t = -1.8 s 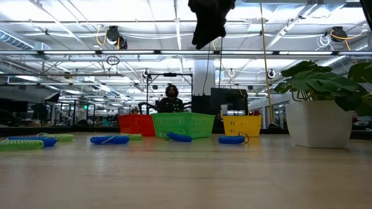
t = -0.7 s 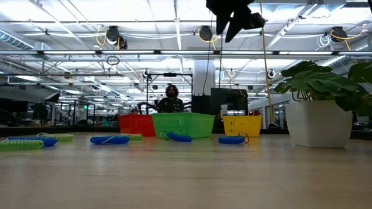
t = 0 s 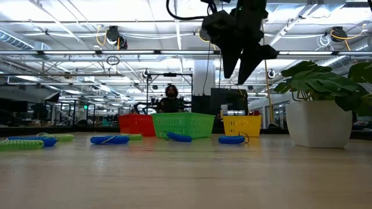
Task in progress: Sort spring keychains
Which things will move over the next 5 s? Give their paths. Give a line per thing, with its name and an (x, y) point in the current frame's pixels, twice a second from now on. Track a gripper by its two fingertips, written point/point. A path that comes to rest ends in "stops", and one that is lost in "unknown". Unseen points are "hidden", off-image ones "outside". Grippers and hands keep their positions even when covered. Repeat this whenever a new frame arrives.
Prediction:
blue spring keychain: (232, 140) (232, 140) (232, 140) (234, 140) (237, 139) (236, 135) (233, 109) (229, 75) hidden hidden hidden
robot's right gripper: (226, 78)/(239, 83) (224, 100)/(236, 105) (224, 128)/(234, 130) (227, 135)/(235, 135) (234, 145)/(240, 144) (235, 144)/(236, 144) (230, 111)/(230, 111) (223, 57)/(223, 57) outside outside outside

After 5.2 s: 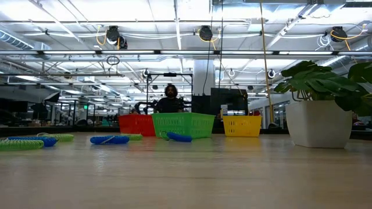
blue spring keychain: hidden hidden hidden hidden hidden (142, 10) (140, 18) (142, 40) (139, 64) (143, 87) (142, 114)
robot's left gripper: outside outside outside outside outside (145, 5)/(144, 5) (138, 19)/(138, 19) (143, 38)/(143, 38) (140, 64)/(140, 64) (149, 85)/(149, 85) (145, 112)/(145, 112)
robot's right gripper: outside outside outside outside outside outside/(242, 1) (274, 7)/(266, 24) (285, 29)/(280, 42) (289, 38)/(287, 48) (287, 57)/(286, 65) (286, 54)/(286, 62)

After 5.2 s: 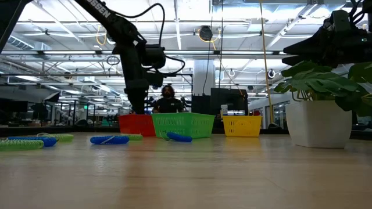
blue spring keychain: (141, 124) (141, 132) stops
green spring keychain: (58, 138) (58, 138) (58, 138) (58, 138) (58, 138) (58, 138) (58, 138) (58, 138) (68, 138) (66, 134) (73, 102)
robot's left gripper: (144, 119)/(144, 119) (145, 121)/(146, 120) (144, 85)/(149, 86) (126, 75)/(130, 71) (74, 71)/(84, 69) (50, 90)/(66, 93) (47, 123)/(62, 127) (55, 139)/(65, 144) (59, 143)/(59, 143) (56, 140)/(56, 140) (66, 102)/(66, 102)

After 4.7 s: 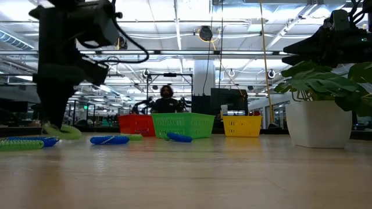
green spring keychain: (63, 132) (80, 82) (112, 55) (147, 52) (167, 64) (173, 85) (179, 107) hidden hidden hidden hidden
robot's left gripper: (54, 129)/(54, 129) (73, 82)/(73, 82) (103, 50)/(103, 50) (144, 51)/(144, 51) (160, 62)/(160, 62) (169, 79)/(169, 79) (175, 103)/(175, 103) (181, 120)/(181, 120) (179, 119)/(181, 119) (181, 90)/(186, 88) (183, 75)/(190, 68)

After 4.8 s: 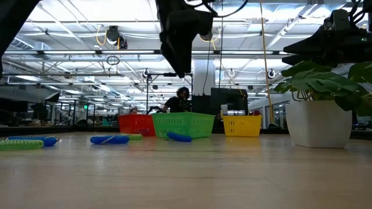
green spring keychain: (130, 137) (130, 137) (130, 137) (130, 137) (131, 137) (131, 134) (124, 121) (113, 101) (93, 61) (92, 41) (130, 53)
robot's left gripper: (183, 77)/(189, 72) (170, 86)/(183, 79) (156, 110)/(173, 107) (136, 132)/(152, 133) (134, 141)/(144, 142) (138, 142)/(139, 142) (132, 138)/(132, 138) (116, 96)/(116, 96) (95, 47)/(95, 47) (84, 27)/(84, 27) (129, 42)/(129, 42)

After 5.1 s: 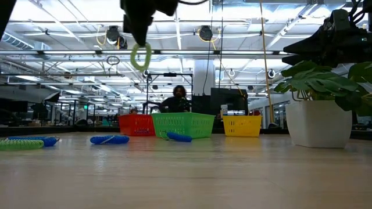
green spring keychain: (141, 56) (170, 65) (177, 84) (184, 105) hidden hidden hidden hidden hidden hidden hidden
robot's left gripper: (138, 45)/(138, 45) (171, 56)/(171, 56) (178, 70)/(178, 70) (188, 96)/(188, 96) (188, 120)/(188, 120) (191, 125)/(193, 125) (190, 123)/(196, 123) (188, 122)/(197, 122) (190, 95)/(198, 93) (185, 71)/(194, 64) (174, 68)/(184, 57)

